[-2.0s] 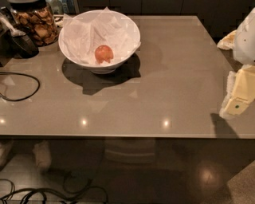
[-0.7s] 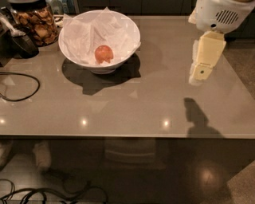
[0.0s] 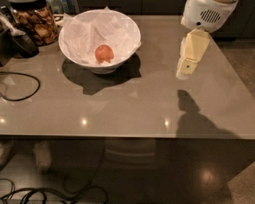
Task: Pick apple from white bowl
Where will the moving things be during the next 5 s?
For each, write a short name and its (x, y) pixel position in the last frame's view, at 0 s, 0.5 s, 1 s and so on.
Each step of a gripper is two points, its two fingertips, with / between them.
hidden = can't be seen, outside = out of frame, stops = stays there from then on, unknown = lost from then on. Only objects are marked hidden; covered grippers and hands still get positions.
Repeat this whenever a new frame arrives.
robot gripper: (182, 78)/(185, 56) (167, 65)/(169, 44) (157, 58)/(159, 38) (147, 54)/(150, 36) (135, 50)/(139, 32) (128, 47)/(131, 30) (122, 46)/(126, 29) (117, 46)/(120, 30) (112, 46)/(116, 30) (110, 47)/(114, 31) (108, 48)/(112, 33)

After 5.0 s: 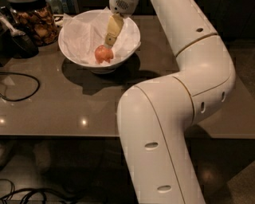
robot gripper: (108, 48)/(112, 33) (106, 50)/(110, 35) (106, 54)/(109, 39) (106, 57)/(109, 42) (105, 59)/(109, 44) (105, 61)/(109, 46) (104, 62)/(108, 47) (104, 62)/(107, 47) (104, 63)/(106, 48) stops

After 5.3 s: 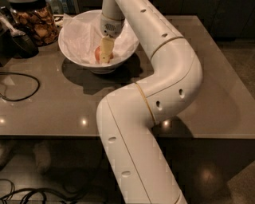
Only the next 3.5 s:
red apple: (104, 55) (104, 55) (104, 53) (103, 51) (103, 49) (103, 44) (101, 37) (96, 28)
robot gripper: (104, 65)/(105, 50) (104, 63)/(105, 51) (103, 60)/(105, 49) (103, 56)/(104, 46) (102, 53)/(104, 43) (103, 49)/(104, 39) (102, 43)/(102, 32) (97, 33)/(97, 22)

